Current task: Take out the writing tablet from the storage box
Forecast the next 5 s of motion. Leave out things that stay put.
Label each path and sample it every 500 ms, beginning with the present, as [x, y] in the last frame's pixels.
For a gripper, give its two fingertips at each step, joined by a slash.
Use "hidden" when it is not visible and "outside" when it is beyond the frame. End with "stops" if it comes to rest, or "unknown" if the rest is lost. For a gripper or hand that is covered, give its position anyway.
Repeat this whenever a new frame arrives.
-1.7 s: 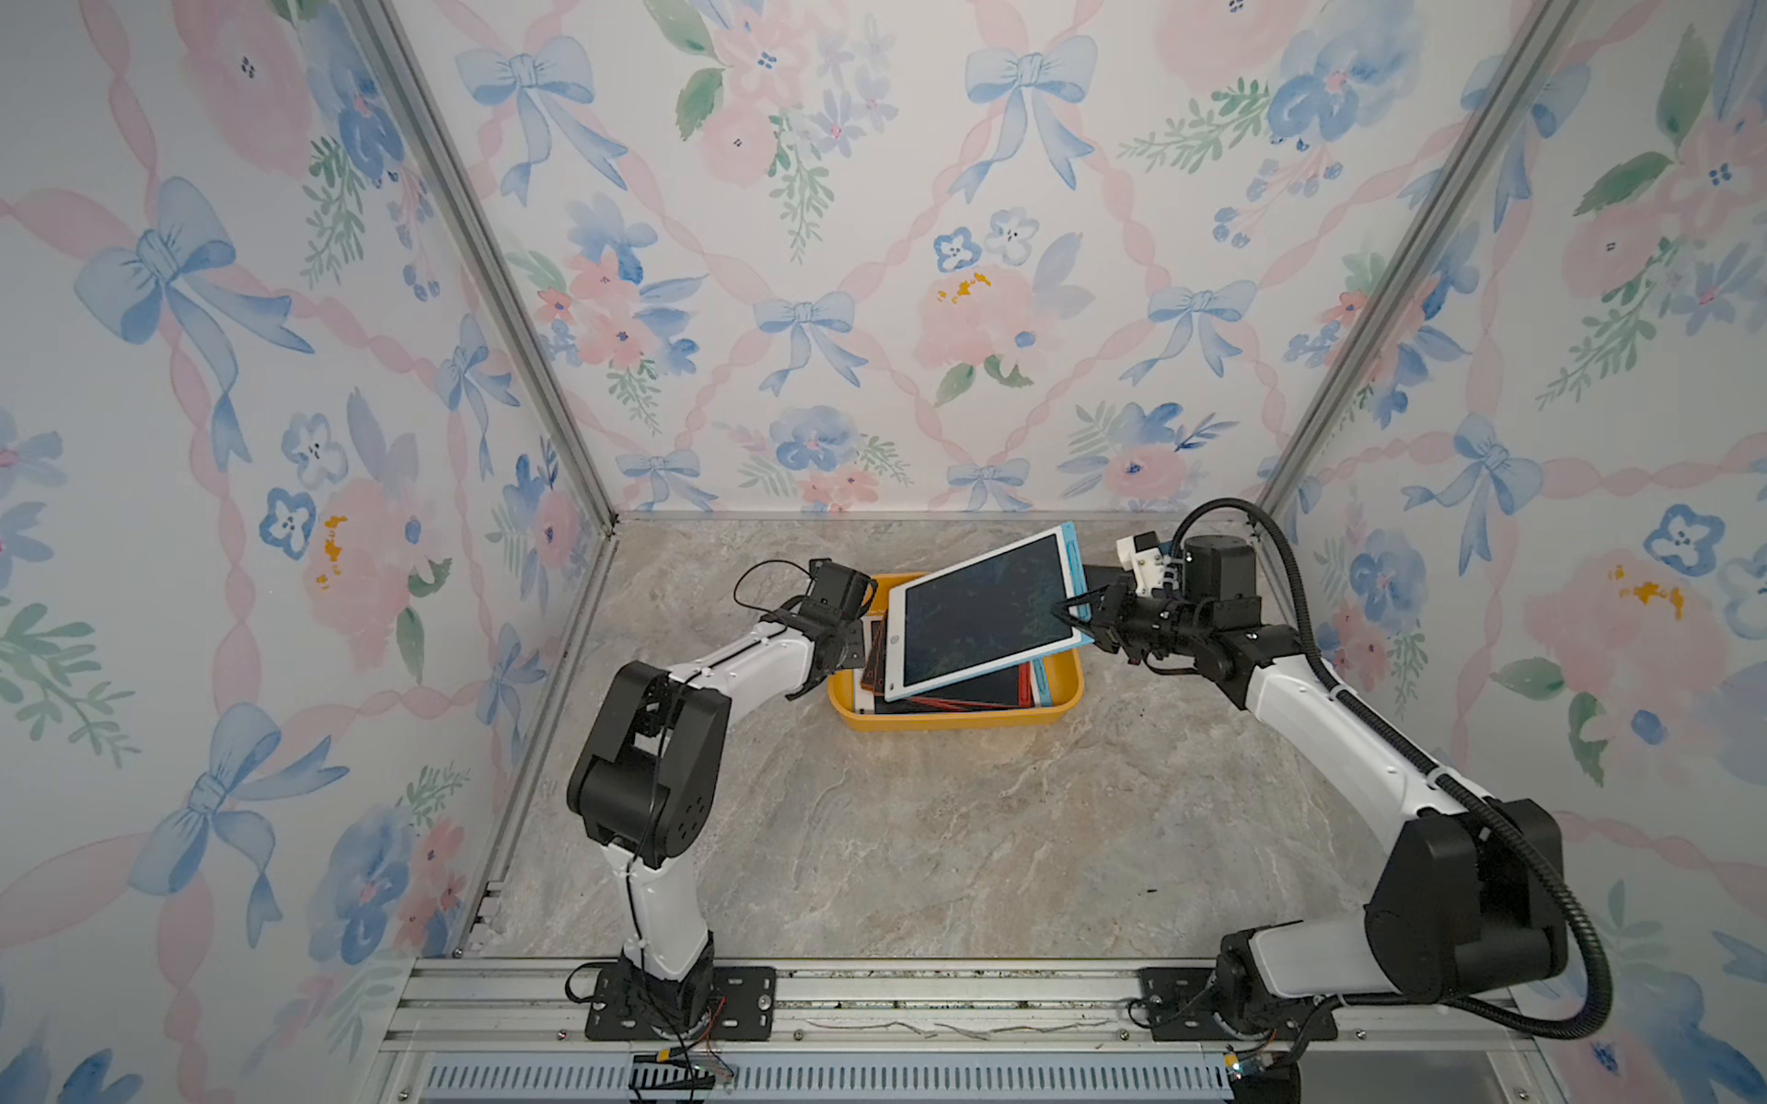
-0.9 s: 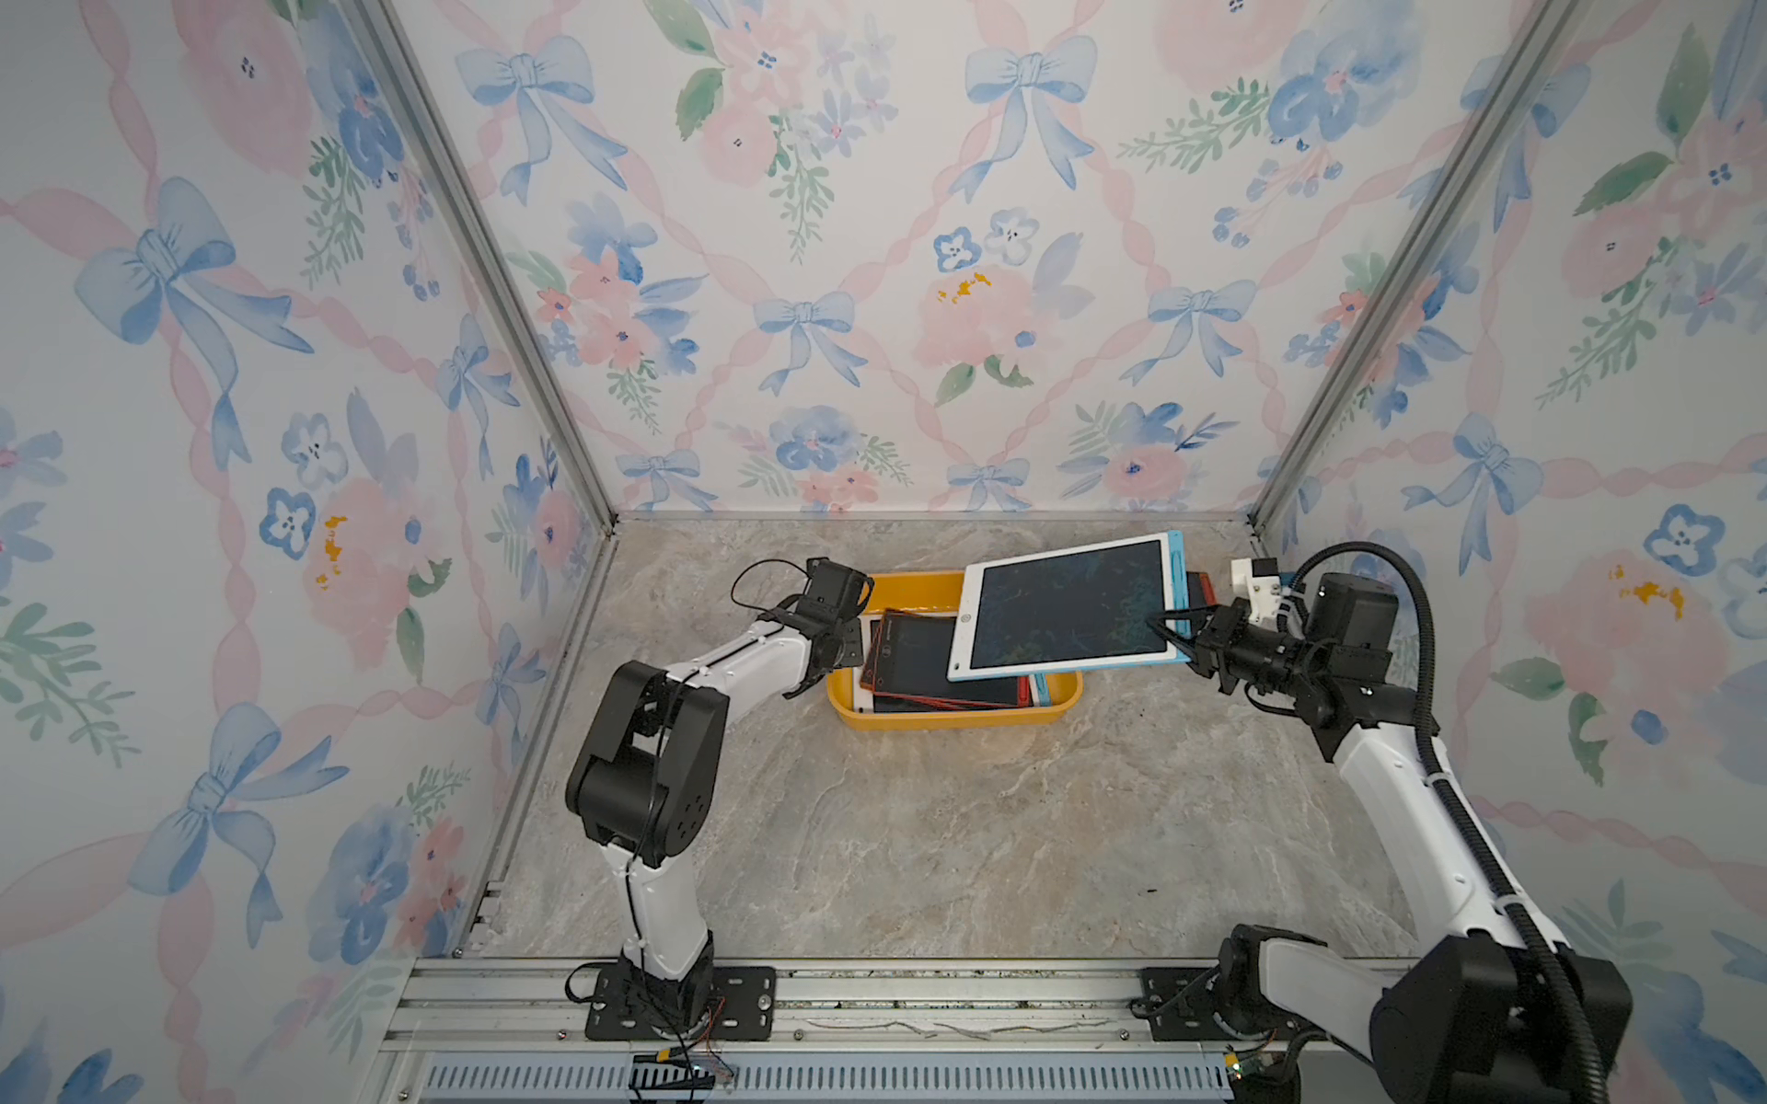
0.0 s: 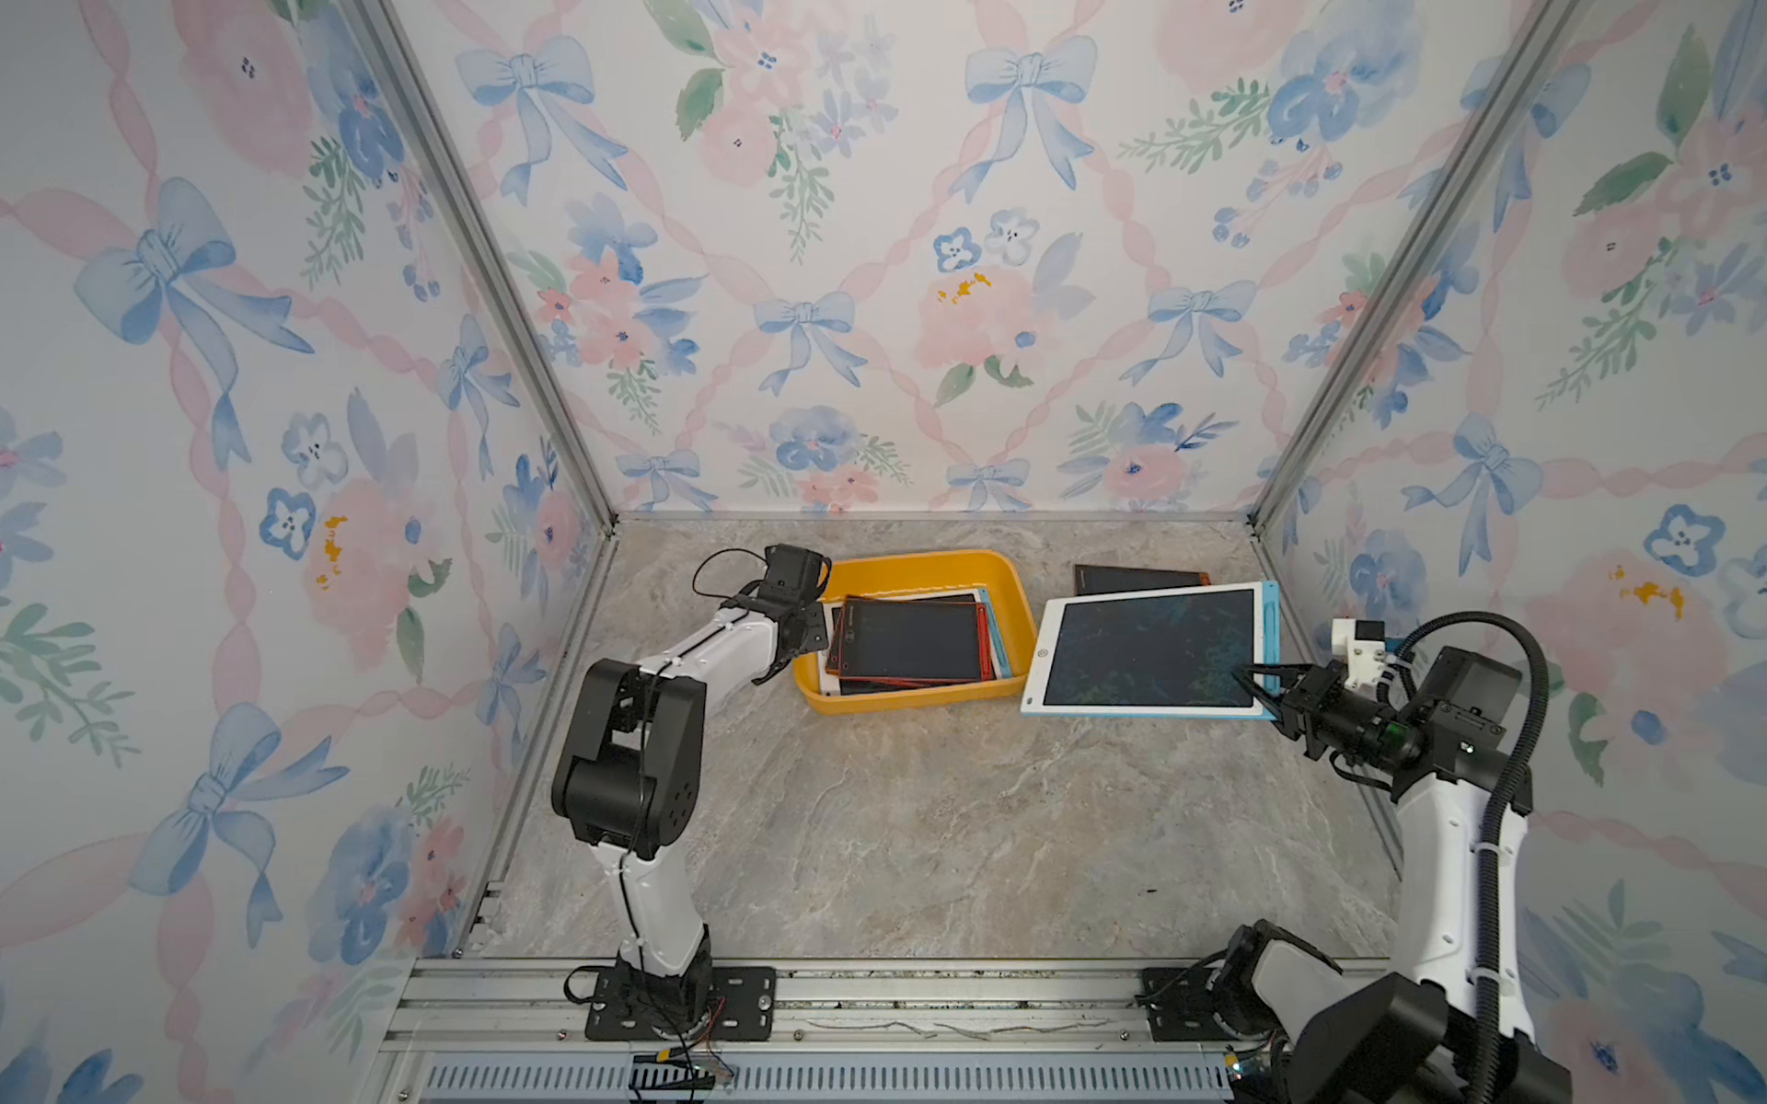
white and blue writing tablet: [1151, 651] [1159, 680] [1162, 703] [1162, 714] [1165, 720] [1168, 726] [1165, 726] [1138, 733] stops
robot's right gripper: [1237, 669]/[1238, 673] [1235, 688]/[1237, 691] [1241, 715]/[1242, 719] [1243, 728]/[1245, 733] [1244, 739]/[1250, 752] [1248, 745]/[1256, 761] [1246, 748]/[1261, 773] [1254, 735]/[1274, 760] [1217, 648]/[1271, 670] [1108, 641]/[1178, 643] [1013, 643]/[1079, 636]

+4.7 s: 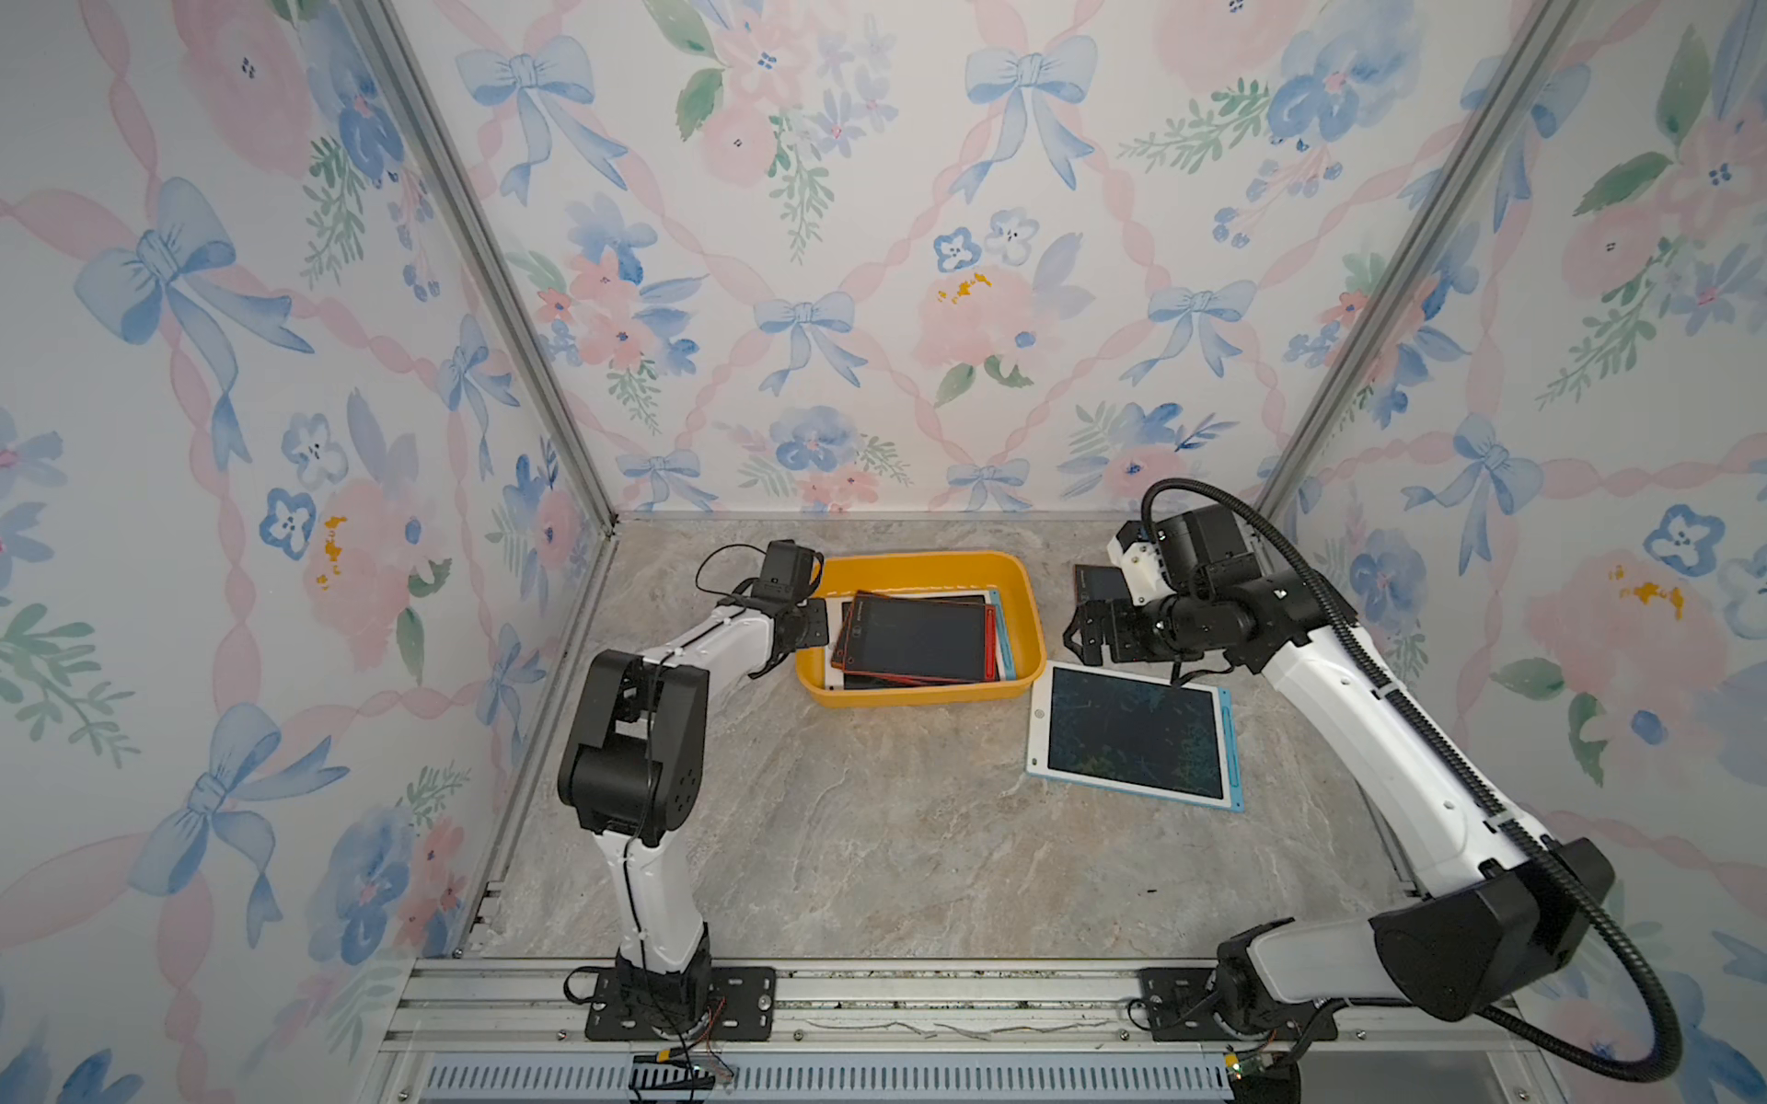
robot's right gripper: [1067, 639]/[1134, 636] [986, 630]/[1052, 626] [941, 624]/[1003, 624] [935, 643]/[995, 649] [941, 648]/[1000, 653] [944, 660]/[1003, 664] [920, 655]/[974, 664] [915, 641]/[963, 656] [918, 640]/[964, 657] [919, 633]/[960, 654] [918, 626]/[956, 648]

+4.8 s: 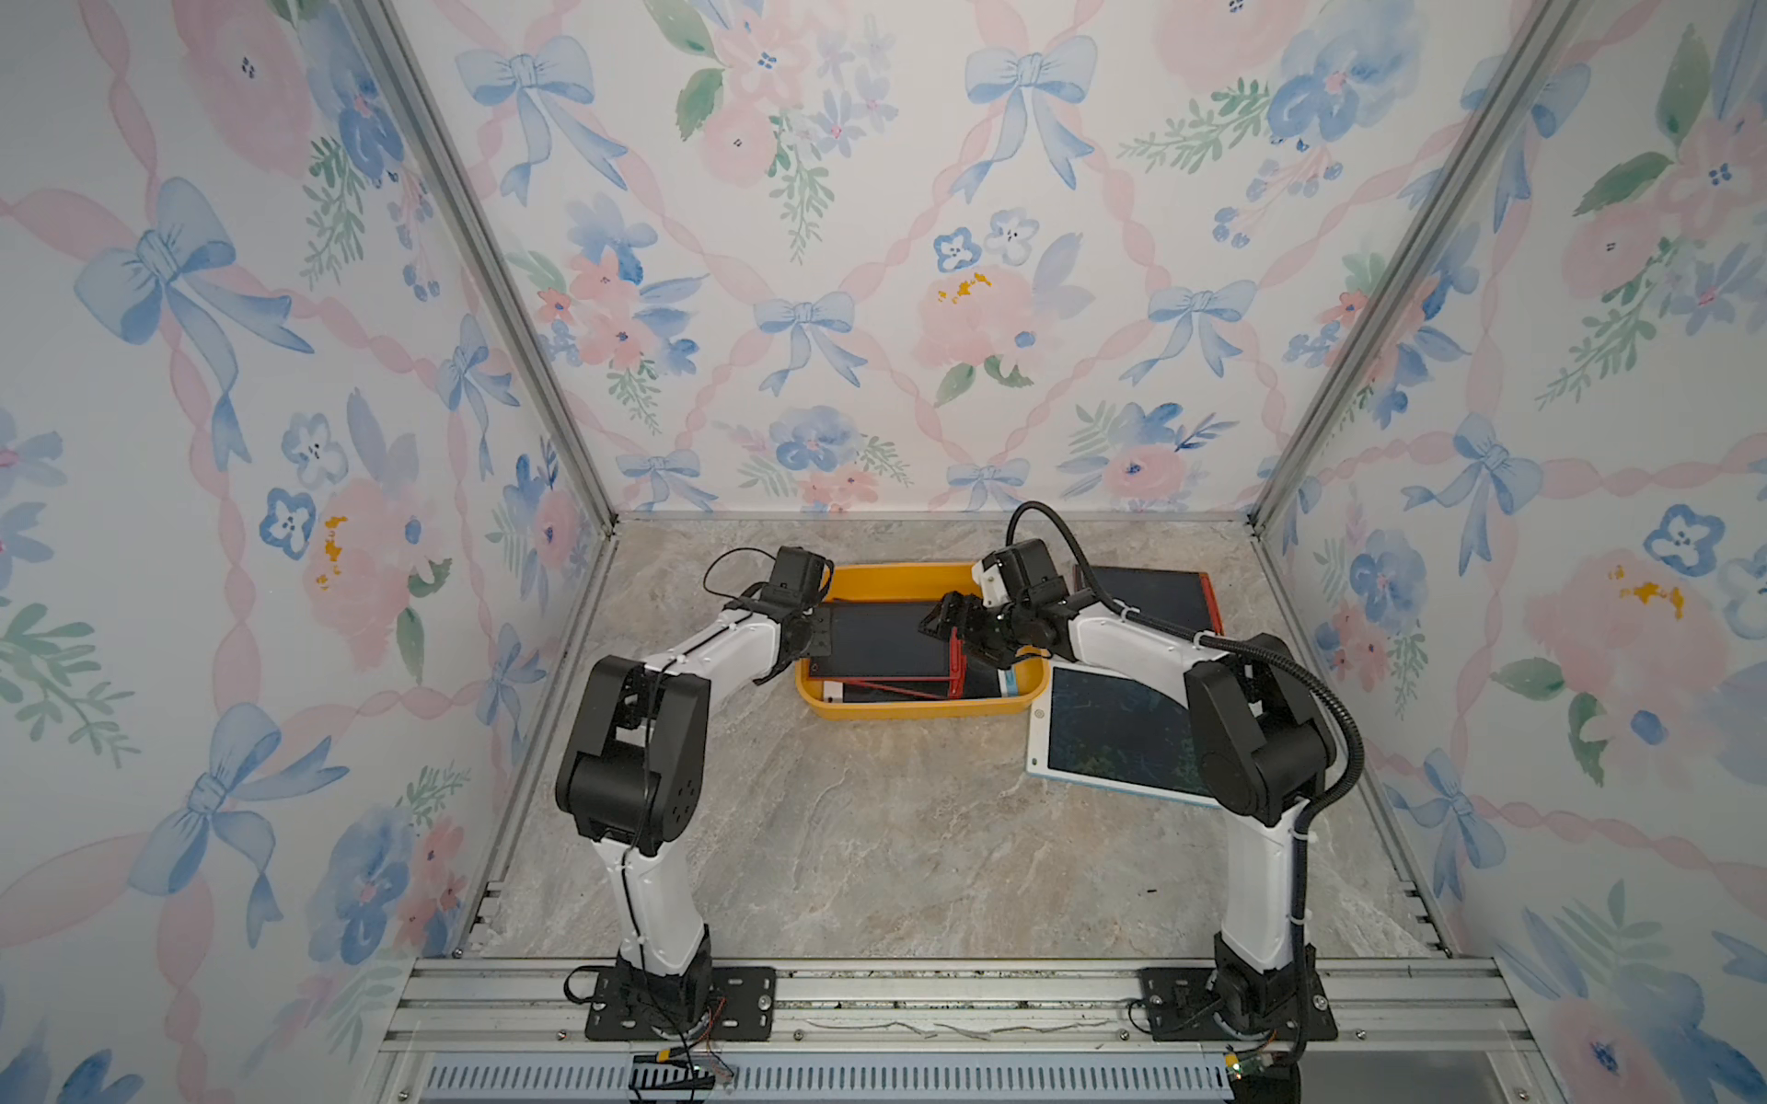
robot's right gripper: [918, 628]/[958, 649] [905, 629]/[937, 652] [916, 632]/[955, 651] [922, 650]/[967, 662] [917, 657]/[962, 667] [915, 650]/[956, 666] [919, 625]/[954, 647] [902, 602]/[929, 628] stops

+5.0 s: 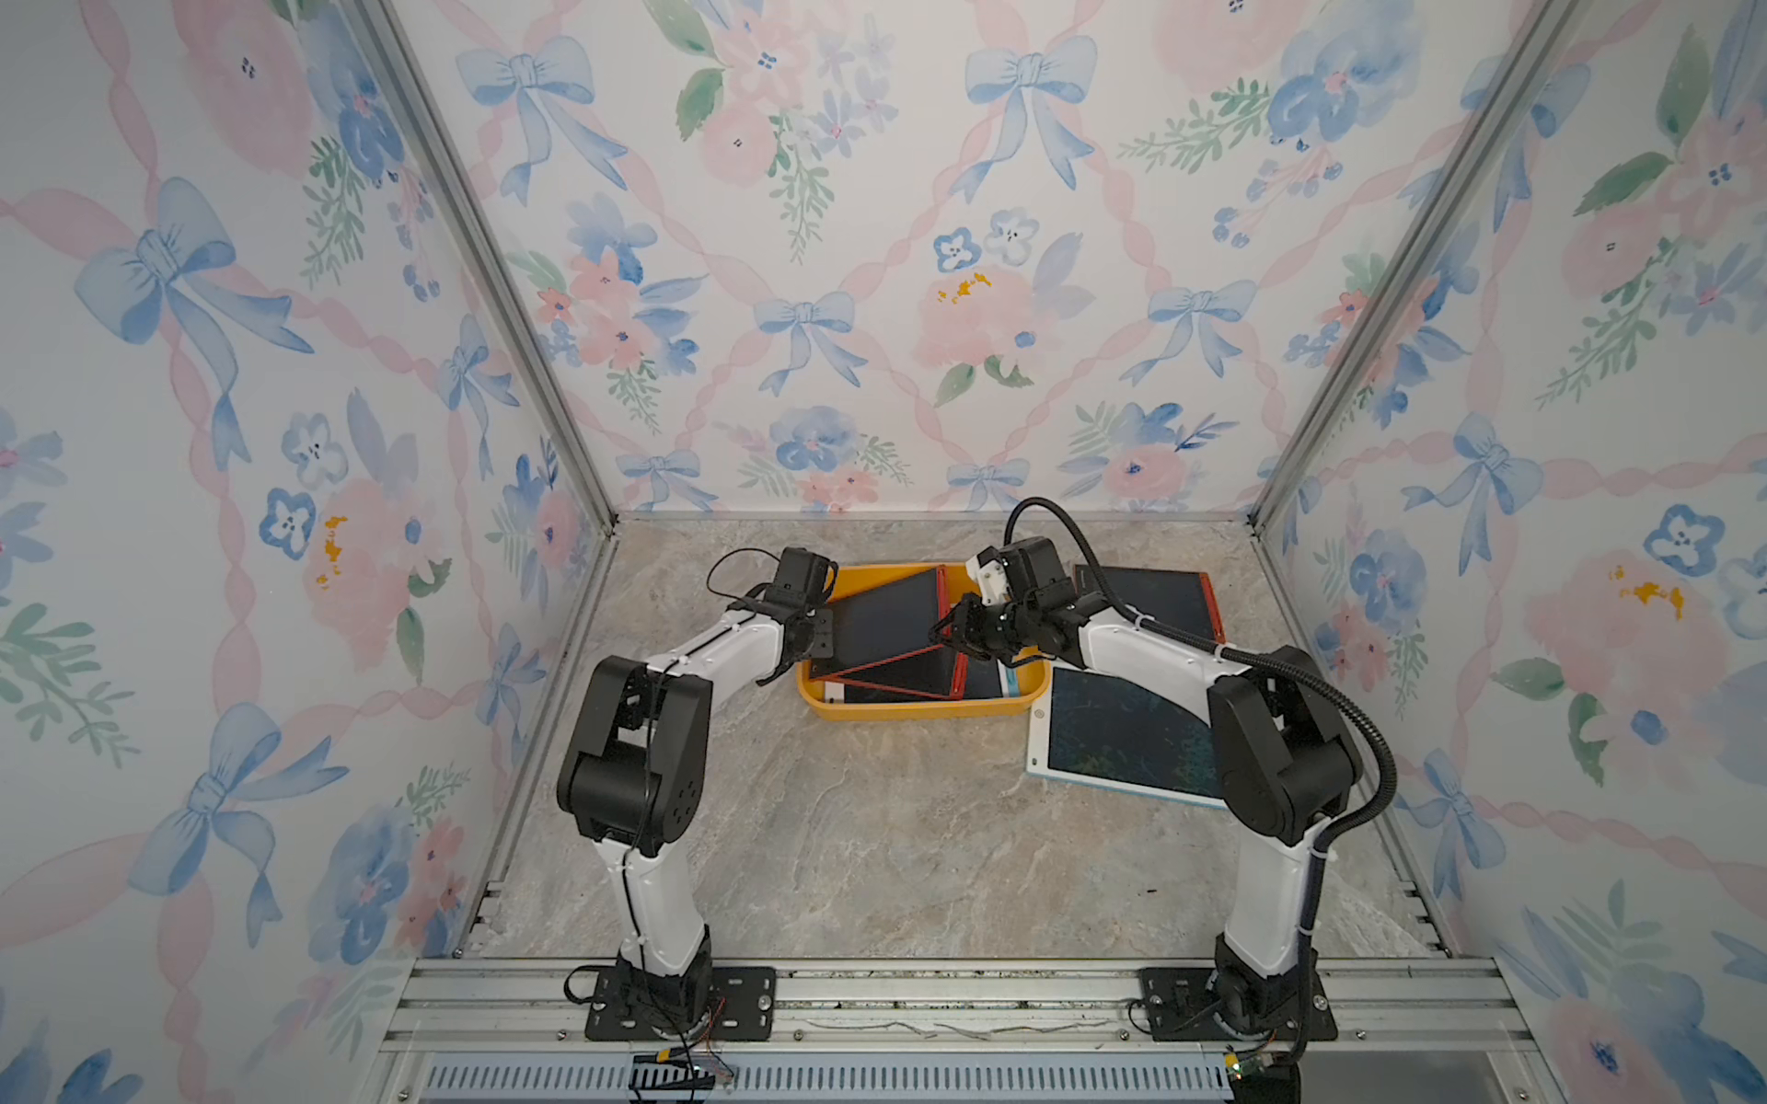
red writing tablet: [881, 621] [878, 616] [883, 613] [900, 608] [917, 593] [960, 586] [985, 617] [965, 721] [945, 788] [933, 806] [938, 816]
robot's right gripper: [929, 634]/[936, 638] [925, 627]/[928, 629] [928, 624]/[931, 626] [946, 613]/[949, 615] [967, 605]/[969, 607] [1013, 605]/[1015, 607] [1059, 636]/[1061, 639] [1036, 738]/[1037, 740] [1012, 813]/[1014, 815] [997, 824]/[999, 827] [1011, 837]/[1016, 843]

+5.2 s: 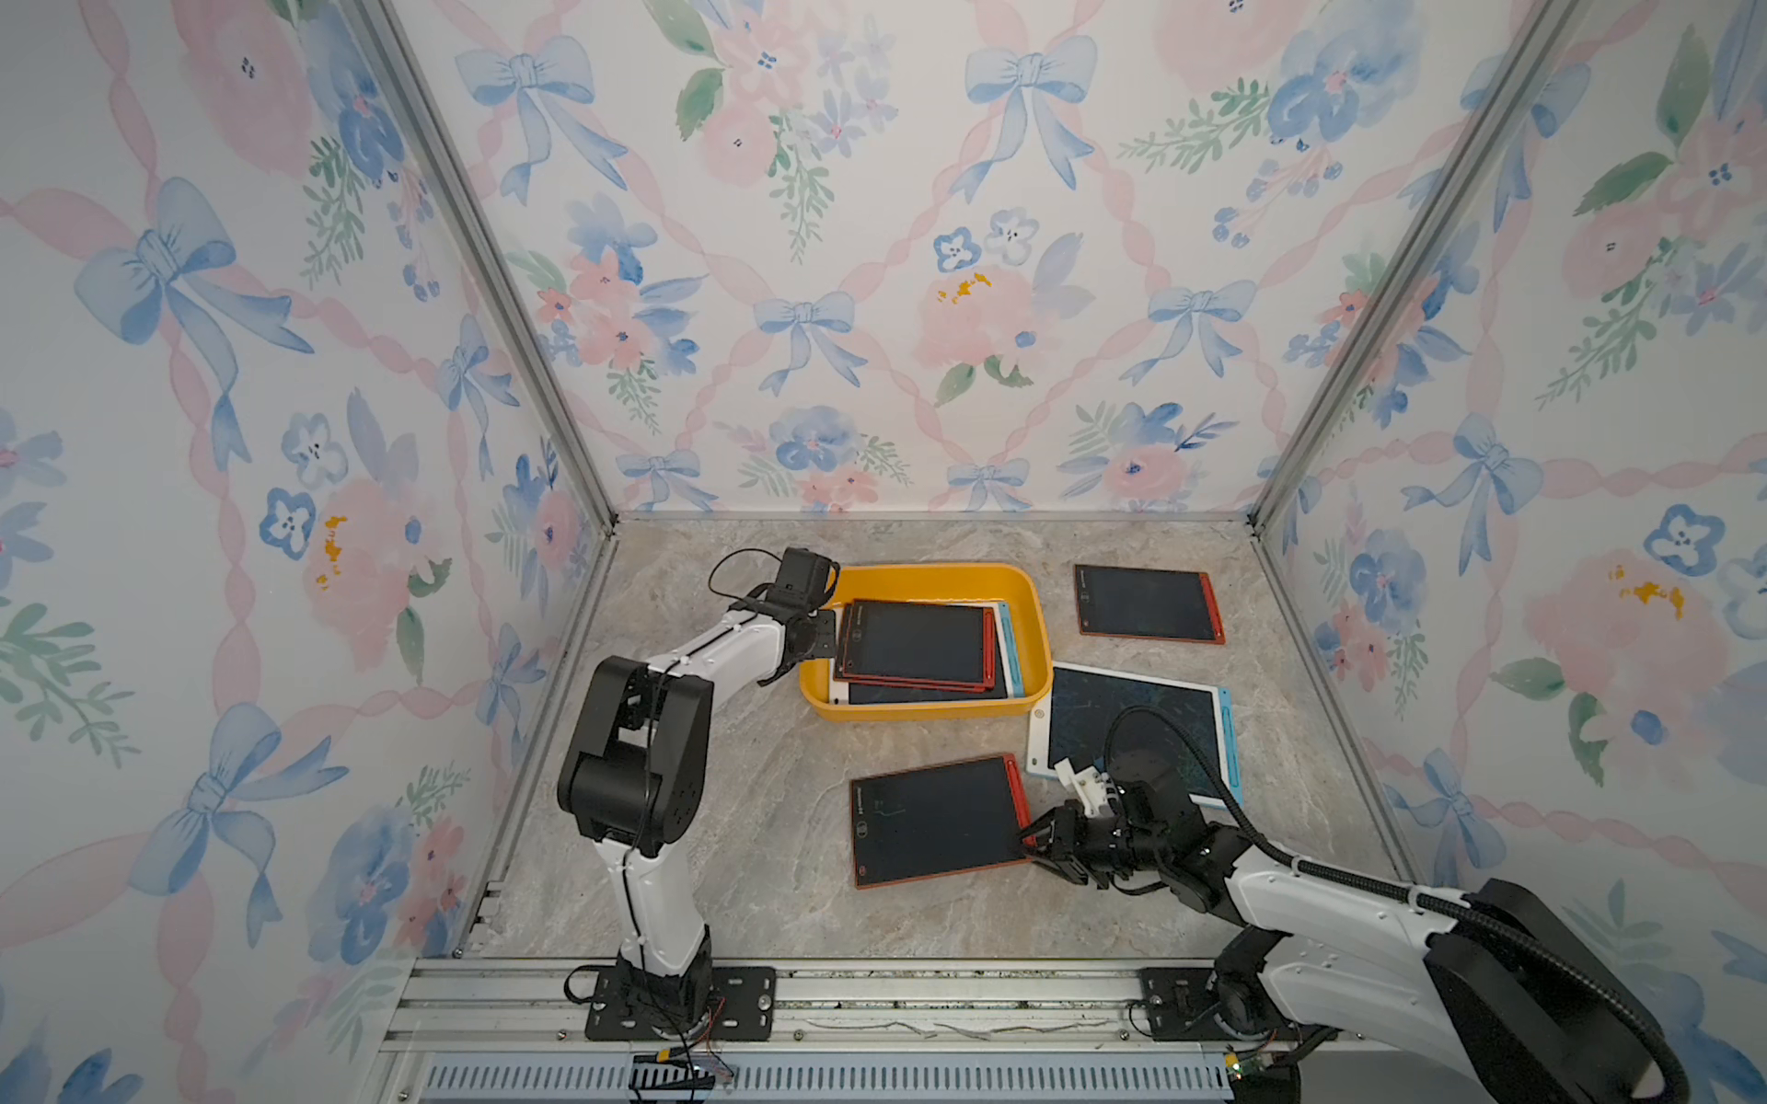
robot's right gripper: [1010, 842]/[1018, 851] [1008, 848]/[1022, 860] [1005, 840]/[1024, 855] [1009, 827]/[1043, 851] [1025, 727]/[1083, 745] [956, 616]/[1017, 628] [935, 626]/[994, 635] [942, 646]/[1002, 654] [934, 651]/[993, 661] [909, 641]/[963, 653] [910, 640]/[960, 654]

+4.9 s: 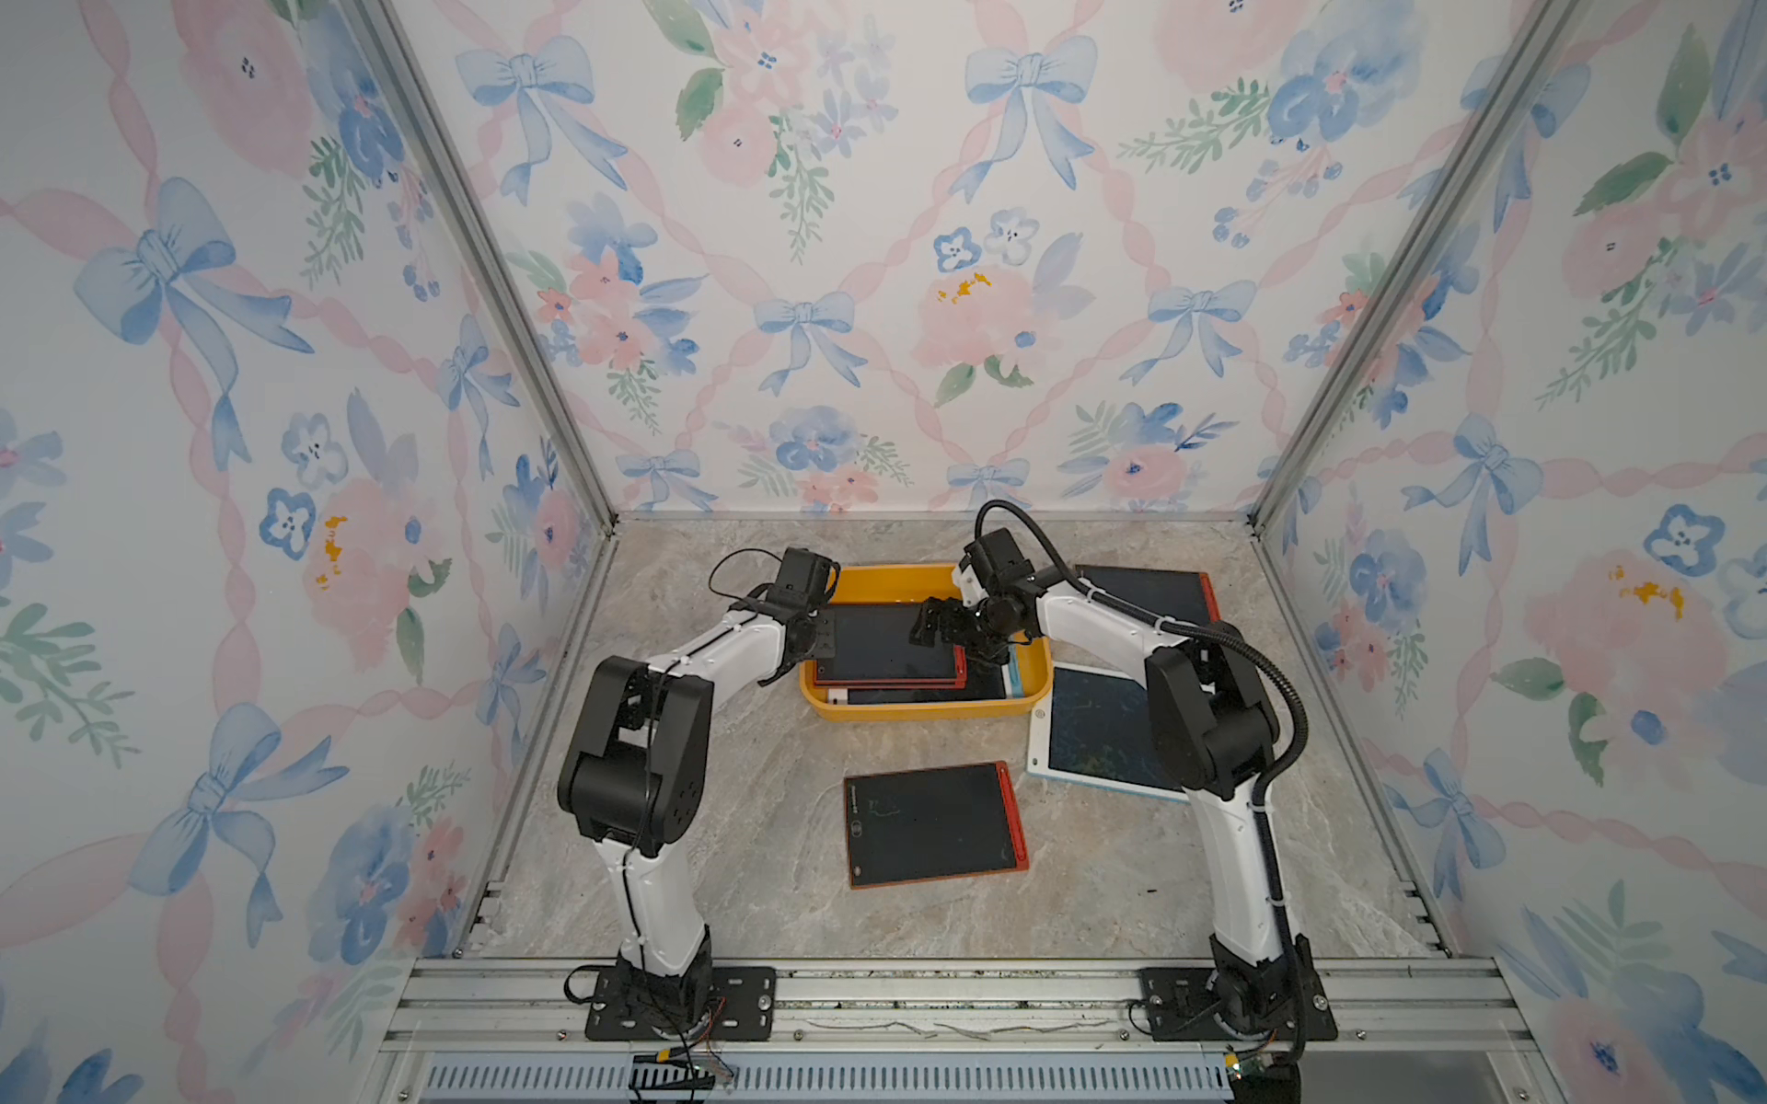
robot's right gripper: [909, 640]/[961, 654] [912, 642]/[959, 656] [921, 640]/[957, 660] [927, 627]/[953, 654] [926, 598]/[944, 622] [917, 621]/[938, 643] [939, 646]/[978, 664] [936, 631]/[981, 644] [926, 652]/[971, 664] stops

